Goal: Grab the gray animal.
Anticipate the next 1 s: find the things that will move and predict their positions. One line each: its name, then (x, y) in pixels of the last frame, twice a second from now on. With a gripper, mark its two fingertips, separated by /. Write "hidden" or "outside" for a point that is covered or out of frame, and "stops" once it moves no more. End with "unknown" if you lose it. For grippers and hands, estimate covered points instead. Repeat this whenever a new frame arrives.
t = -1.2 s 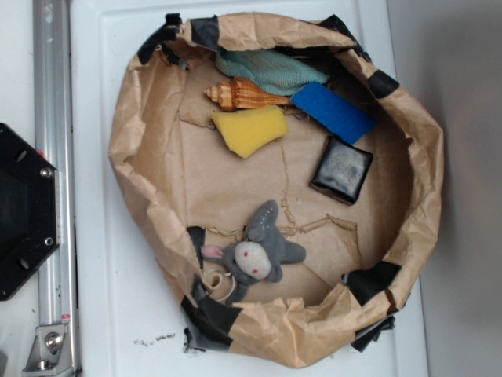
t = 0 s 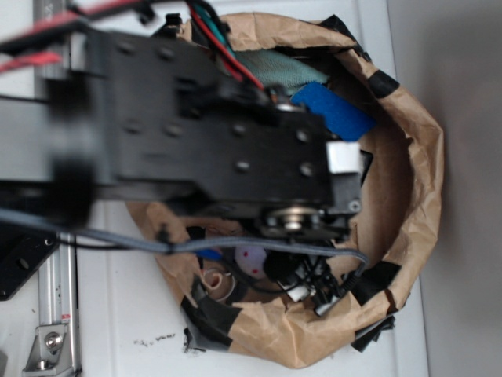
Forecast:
gray plush animal: (256, 251) (259, 250) (275, 243)
robot's right gripper: (236, 191)/(293, 254) (223, 247)/(268, 300) (247, 247)/(275, 299)

